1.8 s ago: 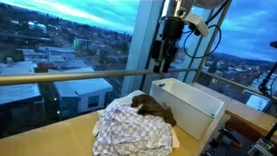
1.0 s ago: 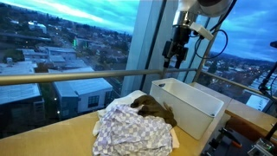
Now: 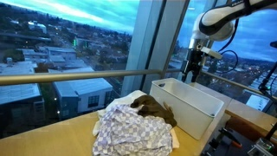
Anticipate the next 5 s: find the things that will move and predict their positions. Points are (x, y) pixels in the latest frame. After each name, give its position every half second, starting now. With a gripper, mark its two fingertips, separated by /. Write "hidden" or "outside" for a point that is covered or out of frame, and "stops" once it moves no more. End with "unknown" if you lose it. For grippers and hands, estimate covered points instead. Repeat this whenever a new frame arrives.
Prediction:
red plush radish with green leaves: hidden hidden hidden hidden hidden hidden (200, 108) (197, 78) (177, 71) (154, 95) (150, 97)
gripper: (193, 82)/(184, 81) (198, 91)/(189, 91) (199, 106)/(189, 107) (200, 115)/(191, 116) (204, 120)/(194, 122) (202, 125)/(196, 127) (199, 107)/(197, 107) (196, 73)/(194, 73) (175, 65)/(173, 65) (150, 87)/(147, 88) (154, 77)/(144, 82)

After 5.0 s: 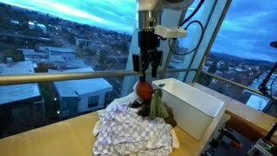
red plush radish with green leaves: (150, 97) (105, 140) (89, 146) (77, 150) stops
gripper: (154, 77)/(144, 82) (163, 66)/(151, 69) (184, 62)/(174, 63) (190, 63)/(182, 62) (189, 64)/(182, 62) (185, 74)/(179, 74) (177, 91)/(172, 91) (171, 100)/(165, 101) (166, 104)/(161, 105) (166, 105)/(160, 106) (165, 107)/(163, 108)

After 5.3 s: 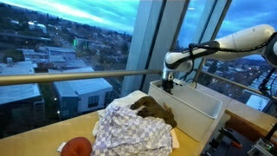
small cream sock: hidden hidden hidden (141, 97) (138, 104) (136, 109) (136, 107) (136, 107) (137, 108) (140, 111) (142, 114)
brown plush animal: (155, 111) (155, 111) (155, 111) (155, 111) (155, 111) (155, 111) (155, 111) (155, 111) (155, 112) (157, 116) (159, 120)
gripper: (165, 108)/(165, 108) (163, 103)/(163, 103) (156, 81)/(155, 82) (139, 85)/(138, 85) (129, 112)/(128, 113) (133, 112)/(125, 121) (132, 102)/(119, 114) (133, 91)/(120, 101) (142, 85)/(131, 94) (152, 98)/(141, 106) (154, 108)/(144, 117)

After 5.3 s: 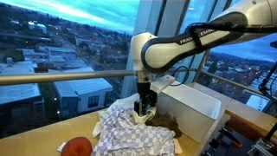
small cream sock: (143, 116) (144, 99) (145, 82) (154, 60) (173, 53) hidden hidden hidden hidden hidden hidden
brown plush animal: (160, 122) (160, 108) (161, 93) (168, 72) (184, 63) (186, 93) (184, 106) stops
gripper: (153, 112)/(145, 120) (151, 116)/(148, 119) (149, 96)/(147, 98) (162, 58)/(160, 59) (184, 51)/(182, 51) (191, 68)/(187, 69) (192, 67)/(182, 68) (175, 76)/(166, 79) (162, 99)/(152, 108) (152, 115)/(145, 129) (146, 125)/(140, 141)

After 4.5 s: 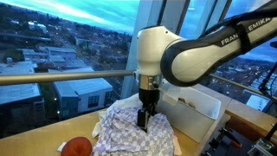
purple checkered cloth: (133, 134) (133, 136) (132, 136) (132, 135) (133, 132) (135, 120) (141, 85) (169, 44) (186, 46) (199, 59) (195, 65)
gripper: (152, 115)/(145, 130) (146, 126)/(140, 141) (145, 129)/(140, 143) (145, 131)/(143, 136) (143, 129)/(143, 129) (143, 105)/(143, 105) (154, 58)/(154, 58) (180, 22)/(180, 22) (206, 24)/(206, 24) (207, 42)/(207, 42) (196, 48)/(196, 48)

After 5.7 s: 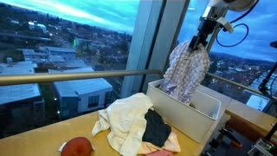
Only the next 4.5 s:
purple checkered cloth: (187, 74) (181, 84) (179, 100) (178, 106) stops
white towel: (125, 121) (125, 121) (125, 121) (125, 121) (125, 121) (125, 121) (124, 125) (123, 129) (124, 131) (125, 131)
dark navy cloth: (156, 128) (156, 128) (156, 128) (156, 128) (156, 128) (156, 128) (157, 132) (158, 136) (159, 139) (159, 140)
peach cloth: (161, 144) (161, 144) (161, 144) (161, 144) (161, 144) (161, 144) (162, 147) (164, 150) (165, 152) (165, 152)
gripper: (193, 56)/(193, 56) (194, 61)/(191, 60) (194, 59)/(187, 58) (175, 71)/(168, 71) (155, 89)/(147, 93) (149, 101)/(141, 108) (147, 116)/(140, 126) (147, 125)/(141, 137) (148, 130)/(144, 136) (147, 128)/(146, 129)

